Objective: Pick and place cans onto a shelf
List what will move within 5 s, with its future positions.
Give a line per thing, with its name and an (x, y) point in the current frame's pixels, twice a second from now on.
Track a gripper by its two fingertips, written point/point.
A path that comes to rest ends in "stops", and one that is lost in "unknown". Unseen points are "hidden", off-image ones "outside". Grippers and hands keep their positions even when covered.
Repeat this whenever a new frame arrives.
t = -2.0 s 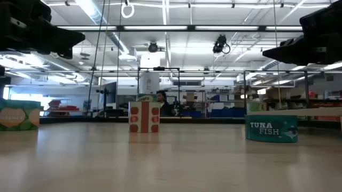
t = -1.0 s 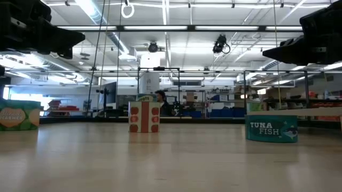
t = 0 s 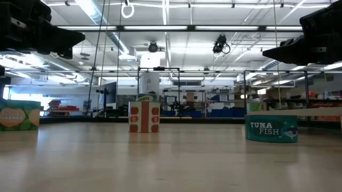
robot's left gripper: (85, 39)/(84, 38) (85, 39)/(84, 38) (85, 39)/(84, 38) (85, 39)/(84, 38) (85, 39)/(84, 38) (85, 39)/(84, 38) (85, 39)/(84, 38) (87, 39)/(86, 37) (90, 37)/(89, 35) (91, 44)/(91, 43) (92, 44)/(92, 42)
robot's right gripper: (264, 54)/(263, 54) (264, 54)/(263, 54) (264, 54)/(263, 54) (264, 54)/(263, 54) (264, 54)/(263, 54) (264, 54)/(263, 54) (264, 54)/(263, 54) (264, 54)/(263, 54) (262, 54)/(261, 54) (261, 32)/(261, 33) (249, 27)/(249, 27)

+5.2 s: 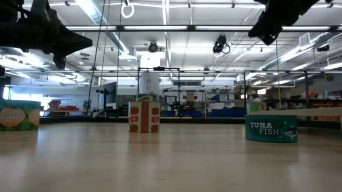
teal tuna fish can: (271, 129) (271, 129) (271, 128) (270, 128) (263, 107) (272, 79) (277, 97) (274, 104) (272, 105) stops
robot's right gripper: (250, 37)/(249, 38) (268, 59)/(251, 69) (285, 100)/(252, 107) (286, 131)/(253, 127) (272, 116)/(252, 117) (266, 79)/(276, 77) (266, 106)/(285, 104) (262, 108)/(283, 105) (257, 85)/(280, 83) (234, 46)/(248, 60) (287, 31)/(280, 59)

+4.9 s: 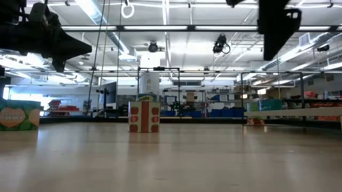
short yellow and green can: hidden hidden (341, 129) (336, 115) (328, 91) (270, 18) (317, 68) (307, 83) (298, 92) (301, 103) (301, 105)
robot's right gripper: (267, 33)/(270, 59) outside outside/(341, 118) outside outside/(321, 101) (266, 24)/(276, 29) (305, 74)/(328, 72) (297, 89)/(318, 84) (288, 97)/(308, 95) (289, 107)/(312, 105) (283, 90)/(307, 90)

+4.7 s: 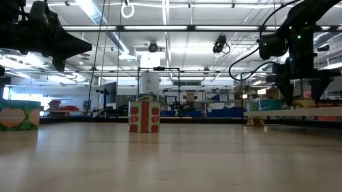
mixed fruit can: hidden hidden hidden hidden hidden hidden hidden hidden hidden (249, 42) (278, 65)
robot's right gripper: (290, 106)/(315, 103) (279, 73)/(301, 75) (278, 9)/(298, 30) outside outside outside outside outside outside (236, 32)/(236, 32) (279, 49)/(279, 49)

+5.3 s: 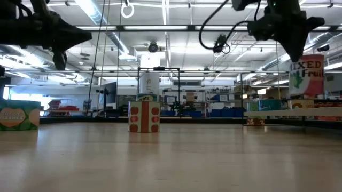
mixed fruit can: (307, 75) (293, 92) stops
tall green beans can: (255, 114) (255, 114) (255, 114) (255, 114) (255, 114) (255, 114) (254, 114) (237, 80) (258, 39) (293, 56) (329, 87)
robot's left gripper: (92, 37)/(92, 35) (91, 32)/(91, 30) (93, 8)/(94, 6) (111, 12)/(114, 8) (115, 10)/(117, 7) (112, 20)/(115, 19) (111, 23)/(114, 22) (112, 22)/(115, 20) (117, 11)/(119, 7) outside outside
robot's right gripper: (297, 61)/(298, 61) (284, 78)/(285, 77) (279, 70)/(283, 70) (231, 47)/(242, 48) (240, 86)/(248, 84) (242, 104)/(250, 102) (247, 106)/(249, 106) (233, 73)/(233, 73) (260, 20)/(261, 20) (304, 47)/(304, 47) (322, 72)/(322, 72)

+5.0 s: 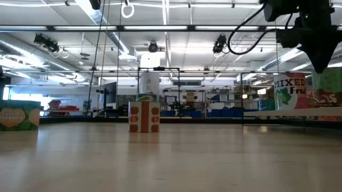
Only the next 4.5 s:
red and cream tomato can: (144, 117) (144, 117) (144, 117) (144, 117) (144, 117) (144, 117) (144, 117) (144, 117) (145, 117) (156, 108)
robot's left gripper: outside outside outside outside outside outside outside (90, 13)/(88, 5) (91, 13)/(89, 6) (92, 11)/(91, 4)
robot's right gripper: (322, 72)/(322, 72) (319, 75)/(321, 75) (324, 78)/(327, 77) (310, 66)/(319, 66) (248, 36)/(255, 39) outside (139, 33)/(151, 46) (133, 87)/(140, 91) (137, 114)/(141, 115) (139, 118)/(144, 118)

